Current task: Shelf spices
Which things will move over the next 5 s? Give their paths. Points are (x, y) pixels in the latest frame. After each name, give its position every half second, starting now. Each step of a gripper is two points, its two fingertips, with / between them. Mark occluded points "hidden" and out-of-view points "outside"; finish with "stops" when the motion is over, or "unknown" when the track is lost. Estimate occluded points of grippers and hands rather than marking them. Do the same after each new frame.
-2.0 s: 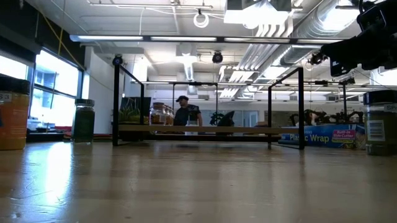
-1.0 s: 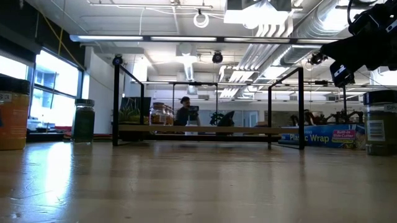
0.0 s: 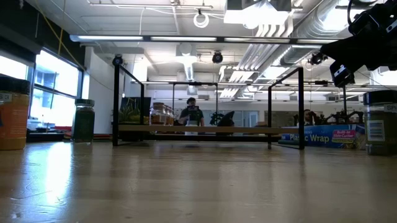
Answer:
small glass jar of brown spice: hidden hidden hidden hidden (179, 61) (157, 89) (153, 103) (154, 111) stops
robot's left gripper: outside outside outside outside (174, 51)/(185, 41) (148, 88)/(151, 85) (149, 101)/(150, 100) (150, 101)/(152, 101) (146, 101)/(149, 101) (144, 95)/(148, 95) (191, 76)/(200, 72)

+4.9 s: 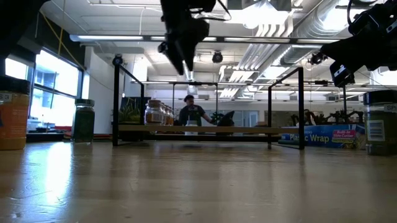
robot's left gripper: (182, 75)/(191, 72) (187, 105)/(192, 106) (182, 109)/(186, 110) (172, 113)/(175, 114) (175, 102)/(178, 103) (179, 105)/(181, 106) (179, 105)/(182, 106) (207, 45)/(212, 41) outside outside outside
robot's right gripper: (320, 52)/(320, 52) (320, 52)/(320, 52) (320, 52)/(320, 52) (320, 52)/(320, 52) (320, 52)/(320, 52) (320, 52)/(320, 52) (320, 52)/(320, 52) (320, 52)/(320, 52) (320, 40)/(320, 40) outside outside

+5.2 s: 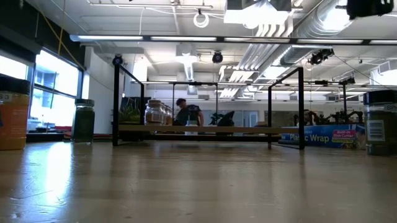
olive-green spice bottle with black cap: (381, 123) (381, 123) (381, 123) (379, 118) (365, 95) (351, 71) (304, 28) (254, 49) (229, 95) (218, 104) (202, 103)
robot's left gripper: (133, 1)/outside outside outside outside outside outside outside outside outside stops
robot's right gripper: (351, 19)/(353, 23) (374, 74)/(381, 82) (379, 104)/(388, 105) (378, 110)/(386, 111) (375, 110)/(381, 110) (356, 77)/(364, 83) (299, 3)/(306, 18) (236, 40)/(246, 46) (226, 85)/(234, 87) (215, 93)/(224, 95) (200, 92)/(210, 94)

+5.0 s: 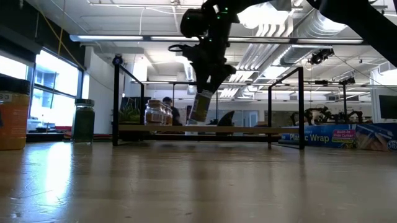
olive-green spice bottle with black cap: (202, 103) (192, 103) (189, 107) stops
robot's left gripper: outside outside outside outside outside outside outside (95, 18)/(100, 15) (109, 24)/(113, 17) (117, 27)/(120, 19) (126, 22)/(130, 13)
robot's right gripper: (200, 92)/(210, 94) (191, 88)/(201, 92) (188, 88)/(200, 91) (187, 72)/(197, 76) (180, 90)/(183, 91) (187, 94)/(187, 94) (192, 75)/(193, 75) (214, 9)/(214, 9) outside outside outside

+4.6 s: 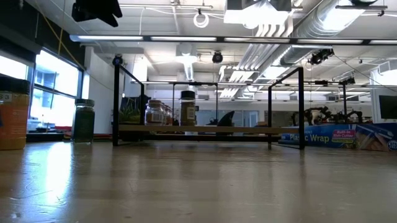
red spice bottle with black cap: hidden hidden hidden hidden hidden hidden hidden (252, 55) (218, 86) (197, 103) (193, 104)
robot's left gripper: (118, 27)/(122, 20) (126, 22)/(129, 13) (127, 22)/(131, 13) (132, 21)/(136, 13) (133, 10)/(137, 0) (133, 9)/outside (133, 8)/outside (136, 5)/outside stops
robot's right gripper: outside outside outside outside outside outside outside (269, 34)/(282, 45) (201, 77)/(213, 82) (192, 88)/(205, 93) (181, 79)/(195, 86)

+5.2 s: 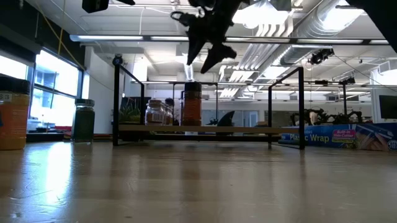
red spice bottle with black cap: (192, 104) (189, 105) (186, 105) (184, 106) stops
orange spice bottle with black cap: (7, 113) (7, 113) (7, 113) (7, 113) (7, 113) (7, 113) (7, 113) (7, 113) (7, 113) (9, 113) (49, 45)
robot's left gripper: (136, 6)/outside (136, 6)/outside (136, 6)/outside (136, 6)/outside (130, 8)/outside (90, 28)/(94, 20) (23, 9)/outside outside outside/(7, 81) (8, 98)/(19, 97) (54, 40)/(56, 26)
robot's right gripper: (190, 63)/(202, 71) (197, 91)/(202, 94) (186, 99)/(187, 100) (188, 98)/(189, 99) (188, 82)/(189, 83) (186, 9)/(187, 9) outside outside outside outside outside

